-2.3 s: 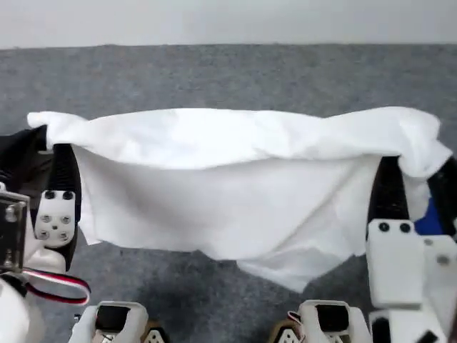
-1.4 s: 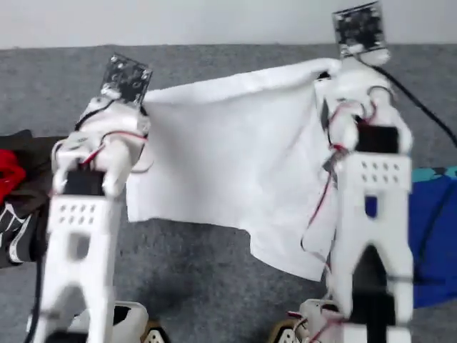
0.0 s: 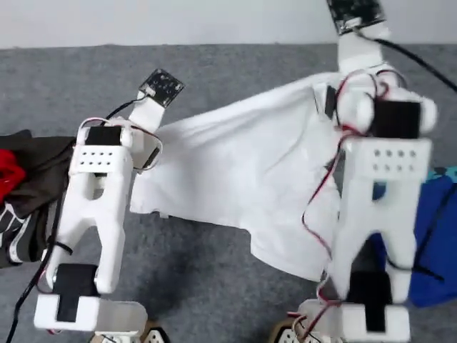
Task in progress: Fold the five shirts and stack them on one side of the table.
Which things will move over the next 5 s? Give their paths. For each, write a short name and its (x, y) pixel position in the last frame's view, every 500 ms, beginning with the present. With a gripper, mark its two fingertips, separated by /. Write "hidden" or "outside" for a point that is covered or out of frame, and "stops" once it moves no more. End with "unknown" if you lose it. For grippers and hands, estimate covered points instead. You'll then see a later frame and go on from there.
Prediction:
white printed T-shirt: (246, 175) (258, 191) (248, 200) (222, 188) (221, 183) (225, 181) (227, 182) (230, 183) stops
left gripper: (156, 134)/(150, 131) (107, 155)/(100, 152) (58, 167)/(49, 165) (78, 142)/(69, 140) (95, 145)/(86, 143) (118, 139)/(103, 136) (135, 132)/(117, 129) (146, 132)/(130, 129) stops
right gripper: (326, 86)/(343, 83) (367, 137)/(397, 137) (384, 150)/(419, 152) (314, 104)/(333, 101) (283, 81)/(296, 76) (290, 79)/(301, 75) (297, 89)/(310, 85) (302, 99)/(322, 95) (295, 147)/(317, 144) (314, 165)/(329, 164) (332, 143)/(350, 141)

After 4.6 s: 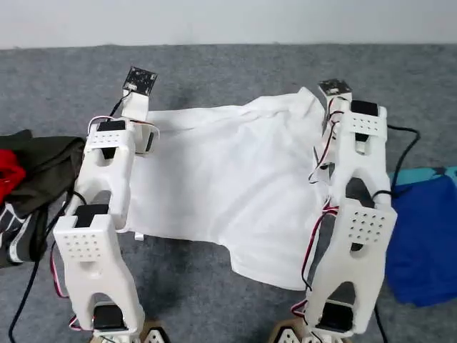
left gripper: (148, 133)/(132, 130) (148, 133)/(132, 130) (148, 133)/(132, 130) (148, 133)/(132, 130) (149, 131)/(134, 128) (151, 127)/(139, 124) (154, 123)/(144, 120) (154, 117)/(141, 113) (156, 116)/(146, 113) (156, 117)/(151, 114) (154, 122)/(149, 119)
right gripper: (319, 166)/(332, 166) (325, 135)/(343, 133) (294, 107)/(315, 103) (296, 104)/(310, 101) (300, 93)/(310, 90) (298, 104)/(308, 100) (296, 115)/(306, 111) (296, 119)/(306, 115) stops

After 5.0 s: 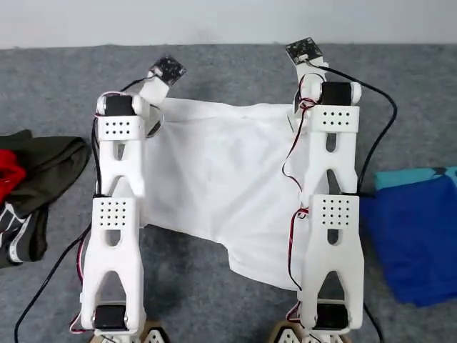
white printed T-shirt: (233, 179) (234, 176) (233, 179) (233, 179) (233, 179) (233, 178) (233, 178) (234, 178) (238, 177) (237, 170) (237, 171)
left gripper: (154, 122)/(149, 119) (149, 126)/(138, 119) (142, 119)/(124, 111) (130, 165)/(110, 159) (129, 201)/(109, 196) (130, 213)/(114, 209) (131, 210)/(121, 207) (135, 208)/(128, 206) (140, 206)/(134, 204) (134, 197)/(128, 194) (124, 191)/(118, 188)
right gripper: (295, 119)/(305, 115) (298, 104)/(309, 99) (308, 121)/(328, 116) (303, 170)/(323, 160) (285, 248)/(302, 232) (279, 276)/(292, 260) (279, 272)/(289, 261) (283, 268)/(291, 260) (303, 259)/(312, 251) (317, 240)/(325, 231) (320, 225)/(329, 216)

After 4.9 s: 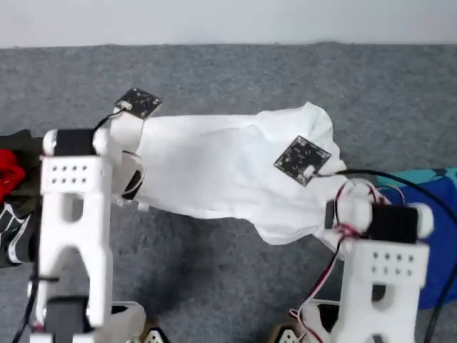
white printed T-shirt: (239, 170) (232, 177) (244, 158) (255, 147) (261, 150) (261, 154) (261, 159) (257, 157) (255, 156) (253, 143) (238, 114)
left gripper: (129, 194)/(122, 191) (108, 179)/(100, 175) (98, 118)/(89, 116) (110, 92)/(97, 90) (152, 126)/(134, 122) (189, 169)/(171, 162) (226, 212)/(209, 202) (226, 199)/(221, 197) (226, 167)/(220, 164) (190, 111)/(184, 107) (125, 58)/(116, 55)
right gripper: (319, 229)/(328, 221) (322, 205)/(333, 196) (331, 136)/(345, 129) (332, 86)/(349, 81) (332, 81)/(347, 78) (342, 99)/(357, 95) (353, 116)/(367, 113) (338, 119)/(351, 114) (337, 120)/(351, 115) (328, 95)/(345, 90) (343, 65)/(363, 61)

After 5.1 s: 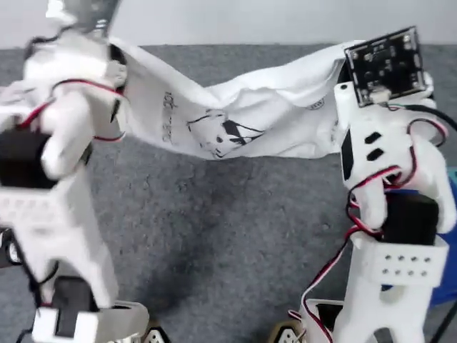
white printed T-shirt: (236, 109) (236, 114) (246, 118) (250, 49) (242, 65) (241, 116) (245, 152) (240, 177) (234, 177) (233, 170) (234, 165)
left gripper: (111, 47)/(103, 44) (74, 23)/(64, 19) (98, 14)/(89, 12) (103, 2)/(95, 1) (116, 20)/(108, 19) (119, 72)/(111, 69) (114, 137)/(105, 135) (103, 196)/(95, 193) (117, 169)/(110, 166) (141, 136)/(135, 134) (153, 121)/(146, 118)
right gripper: (346, 59)/(366, 55) (402, 14)/(434, 6) (391, 17)/(421, 7) (381, 2)/(408, 1) (358, 36)/(377, 34) (347, 118)/(363, 113) (339, 176)/(354, 169) (320, 244)/(334, 238) (318, 202)/(329, 196) (314, 157)/(323, 151) (311, 130)/(322, 125)

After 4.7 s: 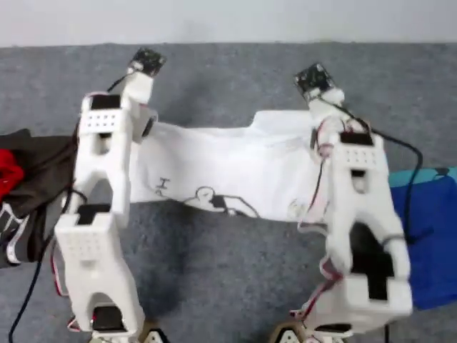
left gripper: (152, 124)/(146, 121) (153, 119)/(146, 116) (154, 115)/(146, 111) (147, 113)/(133, 110) (130, 152)/(113, 149) (132, 184)/(116, 181) (136, 187)/(123, 185) (137, 187)/(126, 186) (143, 192)/(128, 189) (147, 195)/(131, 192) (145, 194)/(134, 191)
right gripper: (311, 140)/(321, 135) (311, 124)/(323, 119) (311, 108)/(326, 102) (312, 117)/(329, 111) (318, 162)/(336, 159) (323, 190)/(335, 188) (324, 197)/(333, 194) (324, 196)/(333, 194) (324, 196)/(333, 194) (324, 196)/(333, 194) (324, 200)/(333, 198)

